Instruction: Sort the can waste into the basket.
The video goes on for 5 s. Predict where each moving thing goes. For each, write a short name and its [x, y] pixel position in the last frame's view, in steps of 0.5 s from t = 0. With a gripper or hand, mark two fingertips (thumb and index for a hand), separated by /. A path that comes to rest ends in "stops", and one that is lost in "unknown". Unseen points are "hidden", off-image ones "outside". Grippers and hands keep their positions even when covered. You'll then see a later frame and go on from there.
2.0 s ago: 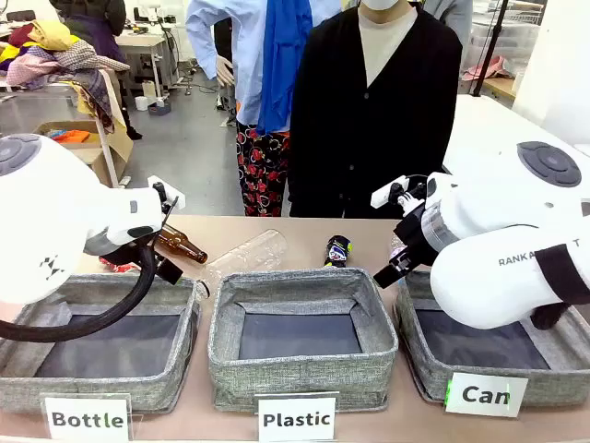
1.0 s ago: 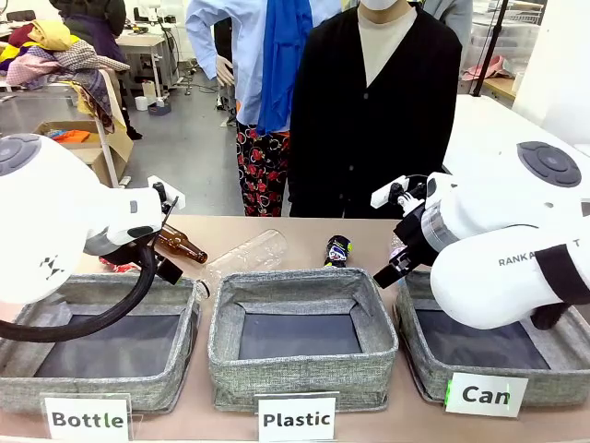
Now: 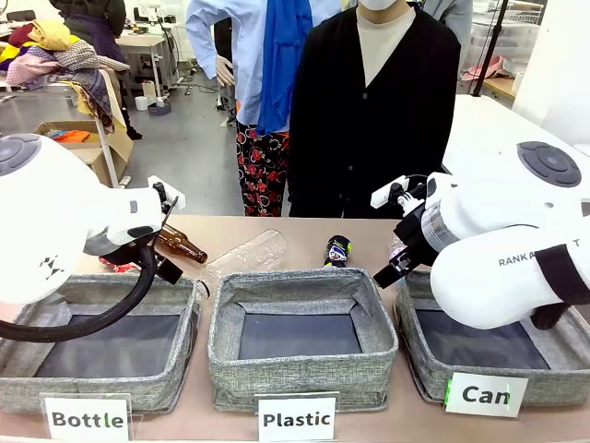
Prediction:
brown glass bottle: [174, 240] [174, 240] [174, 240] [174, 240] [174, 240] [174, 240] [174, 240] [174, 240] [174, 240] [177, 241] [183, 227]
hand on the left: outside outside outside outside outside outside outside [267, 213]/[257, 212] [206, 211]/[188, 214] [188, 236]/[162, 246] [200, 220]/[172, 226]
robot's left gripper: [177, 281]/[144, 259] [199, 264]/[164, 247] [148, 250]/[126, 255] outside/[12, 240] [20, 159]/[35, 207] [2, 167]/[22, 216] stops
robot's right gripper: [407, 258]/[377, 280] [412, 242]/[379, 255] [438, 219]/[435, 193] [505, 233]/[523, 191] [530, 237]/[548, 194] [523, 237]/[541, 195] [517, 237]/[531, 195] [437, 222]/[416, 190] [389, 227]/[349, 219] [390, 227]/[348, 220] [384, 242]/[341, 235]

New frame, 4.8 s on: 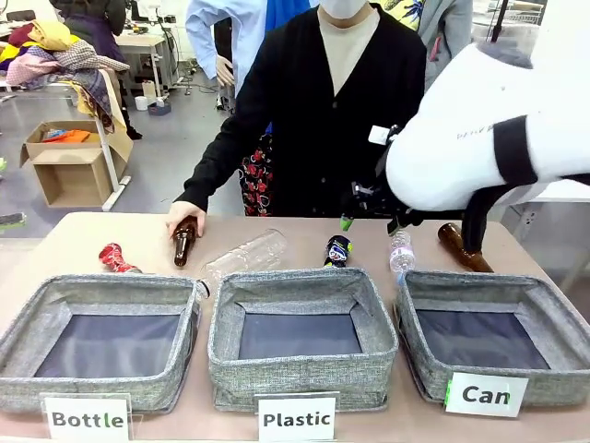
brown glass bottle: [184, 239] [182, 209] [152, 276] [137, 319] [146, 326] [155, 334] stops
crushed black can: [337, 254] [337, 254] [337, 254] [337, 254] [337, 254] [337, 254] [352, 251] [386, 242] [420, 233] [473, 255] [509, 280]
hand on the left: [200, 234]/[171, 238] [200, 197]/[175, 209] [180, 257]/[145, 266] [168, 293]/[127, 301] outside outside outside outside outside outside outside
hand on the right: outside outside outside outside outside outside outside outside outside [363, 194]/[359, 201] [379, 226]/[386, 228]
robot's left gripper: [3, 168]/[23, 217] [1, 164]/[22, 213] outside outside outside outside outside outside outside stops
robot's right gripper: [387, 232]/[345, 225] [374, 247]/[333, 240] [360, 245]/[321, 236] [353, 250]/[317, 241] [353, 260]/[318, 251] [340, 264]/[333, 262] [337, 263]/[336, 263] [344, 252]/[344, 251] [388, 219]/[388, 219] [451, 270]/[451, 270] [494, 307]/[494, 307]

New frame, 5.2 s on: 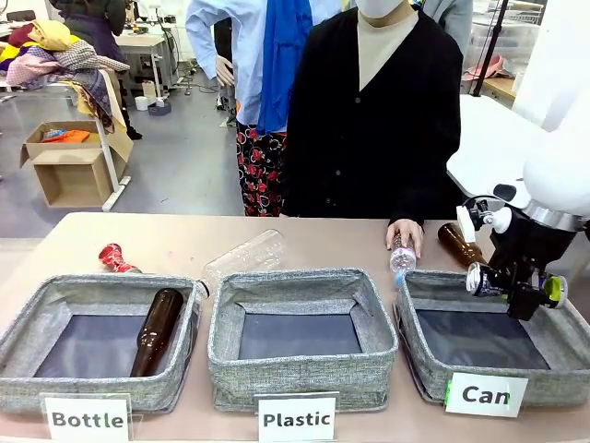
crushed black can: [516, 285] [485, 303] [453, 320] [447, 324] stops
small plastic bottle with pink label: [403, 257] [367, 275] [332, 293] [333, 329] [340, 341] [331, 334] stops
large clear plastic bottle: [243, 262] [243, 262] [243, 262] [243, 262] [243, 262] [243, 262] [243, 262] [243, 262] [243, 262] [242, 262] [249, 237]
hand on the left: outside outside [291, 217]/[283, 218] [291, 217]/[283, 218] outside outside outside [274, 216]/[265, 217] [282, 207]/[268, 210] [282, 240]/[251, 237] [276, 205]/[248, 223]
hand on the right: [389, 247]/[404, 246] [358, 256]/[370, 259] [327, 264]/[336, 272] [320, 243]/[326, 248] [320, 189]/[320, 193] outside outside outside outside outside outside
robot's left gripper: outside outside outside outside outside outside outside outside outside outside [65, 199]/[37, 214]
robot's right gripper: [495, 306]/[496, 309] [484, 298]/[490, 312] [482, 288]/[495, 319] [482, 294]/[495, 325] [513, 290]/[551, 287] [531, 274]/[563, 235] [508, 243]/[529, 194] [514, 254]/[536, 207] stops

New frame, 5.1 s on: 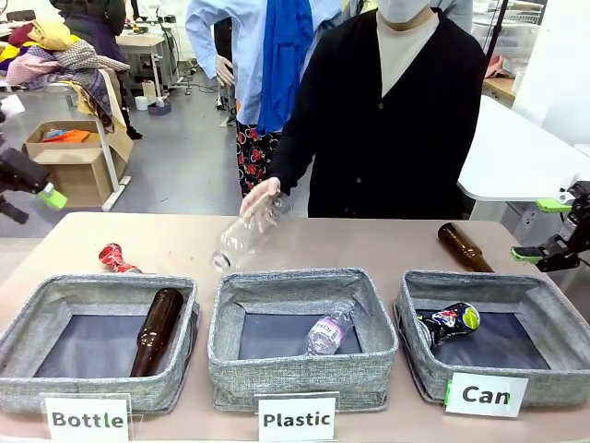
large clear plastic bottle: [251, 231] [265, 270] [277, 306] [281, 324] stops
crushed red can: [120, 263] [120, 263] [120, 263] [120, 263] [120, 263] [120, 263] [120, 263] [120, 263] [122, 262] [121, 254] [99, 228]
hand on the left: [275, 194]/[248, 218] [289, 219]/[257, 241] [304, 231]/[274, 249] [324, 184]/[324, 191] outside outside outside outside outside outside outside
hand on the right: outside outside outside outside outside outside outside outside [373, 217]/[381, 220] [419, 217]/[428, 224] [439, 235]/[467, 241]
robot's left gripper: [62, 205]/[29, 219] [58, 218]/[18, 231] [87, 220]/[43, 242] [127, 218]/[84, 242] [128, 225]/[85, 247] [136, 236]/[97, 257] [139, 256]/[100, 276] [136, 263]/[112, 276] [135, 264]/[115, 274] [130, 265]/[120, 270] [107, 216]/[97, 221]

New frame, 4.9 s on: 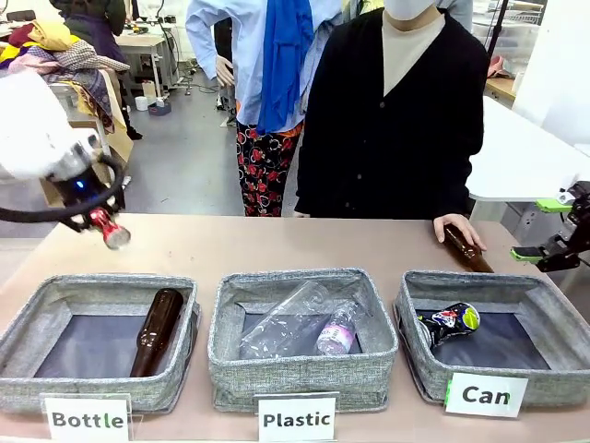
crushed red can: [109, 228] [57, 227] [20, 260] [25, 254] [22, 238] hidden hidden hidden [175, 203] [368, 250] [462, 262]
brown glass bottle: [467, 250] [437, 233] [350, 193] [252, 213] [142, 288] [121, 326] [117, 334] stops
hand on the left: outside [359, 194]/[355, 201] [353, 172]/[340, 193] [268, 190]/[248, 205] [167, 253]/[139, 261] [150, 267]/[128, 275] [228, 220]/[216, 226] [294, 217]/[285, 219] outside outside outside
hand on the right: [441, 241]/[471, 244] [431, 212]/[449, 231] [365, 172]/[366, 193] [323, 168]/[313, 181] [315, 176]/[310, 196] [321, 177]/[318, 198] [338, 177]/[332, 197] [337, 173]/[328, 191] [318, 168]/[310, 186] outside [315, 177]/[310, 190]
robot's left gripper: [115, 230]/[105, 235] [81, 220]/[69, 223] [20, 285]/[15, 280] [31, 278]/[30, 271] outside outside outside outside [206, 224]/[210, 212] [385, 272]/[387, 262] [488, 278]/[485, 268]
robot's right gripper: [515, 253]/[537, 206] [515, 253]/[537, 206] [515, 253]/[537, 206] [515, 253]/[537, 206] [515, 253]/[537, 206] [515, 253]/[537, 206] [515, 253]/[537, 206] [515, 253]/[537, 206] [533, 261]/[555, 214] outside outside

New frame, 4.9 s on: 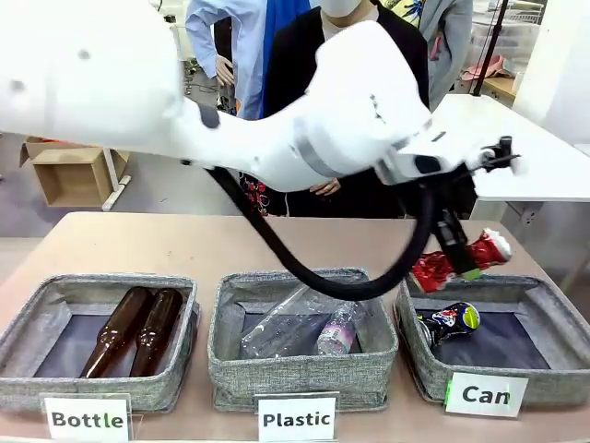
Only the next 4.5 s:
crushed red can: [460, 260] [471, 267] [484, 288] [502, 352] stops
robot's left gripper: [477, 279]/[474, 270] [494, 276]/[486, 258] [498, 280]/[488, 255] [499, 275]/[484, 238] [402, 236]/[391, 209] [232, 190]/[228, 181] [98, 199]/[115, 213] [92, 211]/[110, 241] [90, 202]/[110, 229] [90, 203]/[110, 230]
robot's right gripper: outside outside outside outside outside [563, 280]/[580, 242] [477, 233]/[497, 190] [466, 227]/[487, 184] stops

